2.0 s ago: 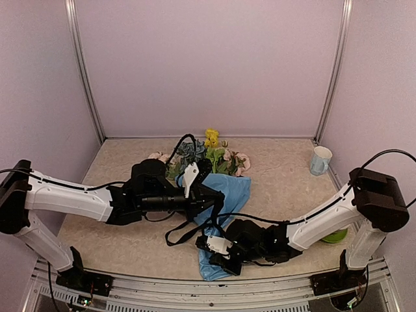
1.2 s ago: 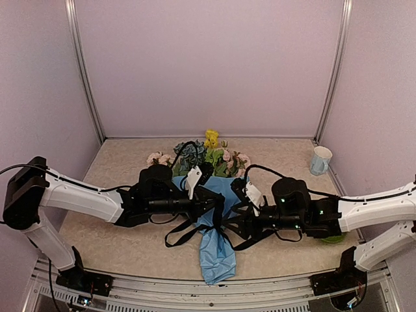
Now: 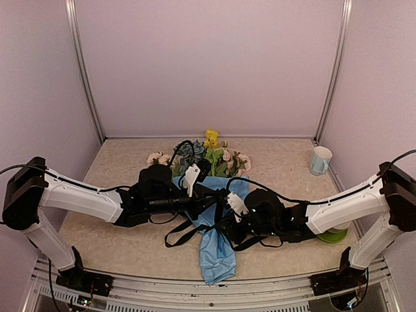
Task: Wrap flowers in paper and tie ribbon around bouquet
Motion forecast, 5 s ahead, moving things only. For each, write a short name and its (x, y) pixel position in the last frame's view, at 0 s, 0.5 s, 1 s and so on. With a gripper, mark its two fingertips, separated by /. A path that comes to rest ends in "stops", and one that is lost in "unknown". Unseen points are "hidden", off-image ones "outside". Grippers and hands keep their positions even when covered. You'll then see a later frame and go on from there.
black printed ribbon: (213, 228) (213, 228) (214, 228) (218, 226) (221, 224) (219, 222) (216, 225) (217, 226) (217, 226) (217, 226) (217, 223)
robot's left gripper: (221, 196)/(221, 196) (220, 197)/(220, 197) (215, 196)/(215, 196) (215, 197)/(215, 197) (212, 202)/(217, 208) (218, 192)/(227, 207) (212, 189)/(220, 212) (225, 192)/(227, 201) (228, 199)/(228, 199) (227, 193)/(229, 198) (187, 209)/(202, 218)
robot's right gripper: (215, 227)/(220, 222) (221, 226)/(221, 225) (227, 228)/(228, 227) (230, 227)/(230, 227) (238, 208)/(238, 208) (230, 202)/(230, 202) (233, 204)/(233, 204) (233, 215)/(233, 215) (229, 221)/(236, 202) (224, 218)/(224, 218) (232, 204)/(232, 204)

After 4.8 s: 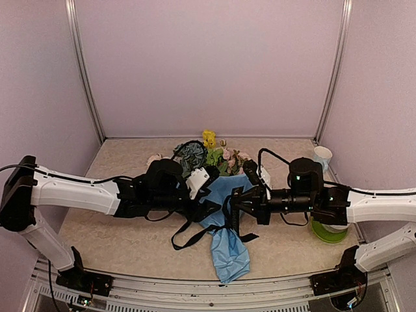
flower bouquet in blue paper: (211, 197) (211, 197) (211, 197) (206, 196) (205, 186) (206, 184) (206, 187) stops
black printed ribbon: (217, 224) (216, 222) (216, 217) (221, 211) (218, 216) (220, 215) stops
robot's left gripper: (210, 193)/(220, 207) (168, 230)/(185, 236) (180, 237)/(180, 237) (143, 216)/(143, 216) (126, 210)/(126, 210) (122, 206)/(122, 206) (121, 207)/(121, 207) (171, 174)/(171, 174) (182, 179)/(182, 179) (170, 165)/(170, 165) (167, 162)/(167, 162)
robot's right gripper: (231, 203)/(231, 203) (232, 199)/(232, 199) (230, 175)/(230, 175) (266, 176)/(266, 176) (300, 211)/(300, 211) (304, 211)/(304, 211) (305, 210)/(305, 210) (259, 196)/(259, 196) (254, 210)/(276, 201) (193, 213)/(198, 198) (173, 207)/(175, 200)

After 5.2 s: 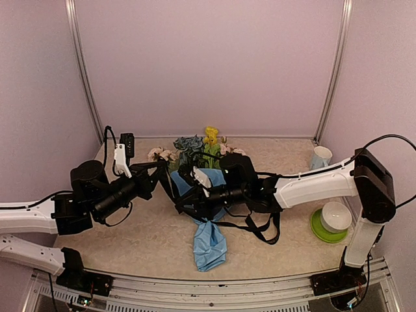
black printed ribbon: (222, 215) (222, 215) (222, 215) (222, 215) (227, 223) (229, 224) (233, 224) (233, 224) (234, 226) stops
robot's left gripper: (164, 164)/(164, 164) (164, 166)/(164, 166) (163, 163)/(163, 163) (159, 162)/(159, 162) (147, 214)/(165, 218) (169, 202)/(187, 220) (191, 206)/(198, 227) (199, 213)/(199, 213) (205, 221)/(205, 221) stops
robot's right gripper: (176, 208)/(178, 203) (175, 205)/(176, 201) (174, 208)/(176, 201) (176, 207)/(176, 207) (188, 203)/(188, 203) (191, 210)/(191, 210) (192, 210)/(192, 210) (193, 206)/(194, 204) (260, 197)/(272, 195) (271, 233)/(287, 231) (285, 231)/(285, 231)

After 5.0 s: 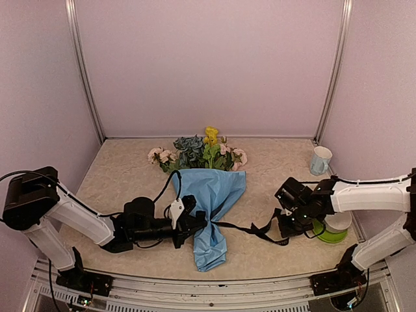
black printed ribbon: (236, 226) (225, 202) (183, 205) (179, 217) (179, 217) (179, 217) (180, 221) (181, 221) (184, 218) (186, 215) (191, 221)
robot's left gripper: (206, 224)/(206, 224) (205, 227)/(205, 227) (206, 229)/(206, 229) (206, 230)/(206, 230) (206, 231)/(206, 231) (206, 232)/(206, 232) (204, 228)/(208, 238) (174, 204)/(183, 208) (138, 231)/(146, 230) (165, 206)/(165, 206) (223, 223)/(223, 223)
robot's right gripper: (285, 231)/(285, 231) (219, 139)/(219, 139) (146, 155)/(146, 155) (128, 180)/(146, 168) (202, 177)/(209, 156) (203, 230)/(204, 213) (199, 228)/(199, 228) (200, 218)/(200, 218) (200, 219)/(200, 219) (197, 210)/(197, 210) (198, 203)/(198, 203)

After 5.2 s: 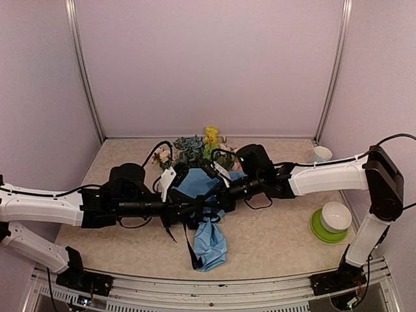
black printed ribbon: (193, 224) (204, 237) (216, 240) (221, 239) (220, 239) (220, 239) (220, 239) (220, 239) (220, 237) (221, 240) (221, 240)
robot's left gripper: (199, 205)/(199, 205) (233, 251)/(233, 251) (247, 237)/(249, 260) (219, 210)/(228, 245) (182, 200)/(191, 215) (194, 208)/(198, 216) (198, 215)/(198, 215) (196, 217)/(196, 217) (194, 218)/(194, 218) (194, 222)/(194, 222) (194, 223)/(194, 223)
robot's right gripper: (200, 203)/(200, 203) (199, 200)/(199, 200) (199, 200)/(199, 200) (199, 201)/(199, 201) (195, 203)/(195, 203) (192, 206)/(192, 206) (200, 203)/(203, 198) (202, 222)/(206, 215) (204, 218)/(204, 218) (206, 228)/(207, 227) (205, 219)/(208, 211)

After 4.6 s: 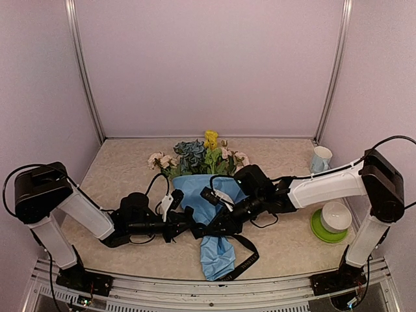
robot's right gripper: (207, 233)/(208, 229) (205, 207)/(209, 201) (206, 225)/(207, 222) (204, 233)/(206, 229) (203, 236)/(204, 233) (204, 224)/(205, 223) (205, 225)/(207, 221) (208, 232)/(209, 229) (205, 230)/(207, 223) (209, 225)/(211, 222) (205, 235)/(206, 232)

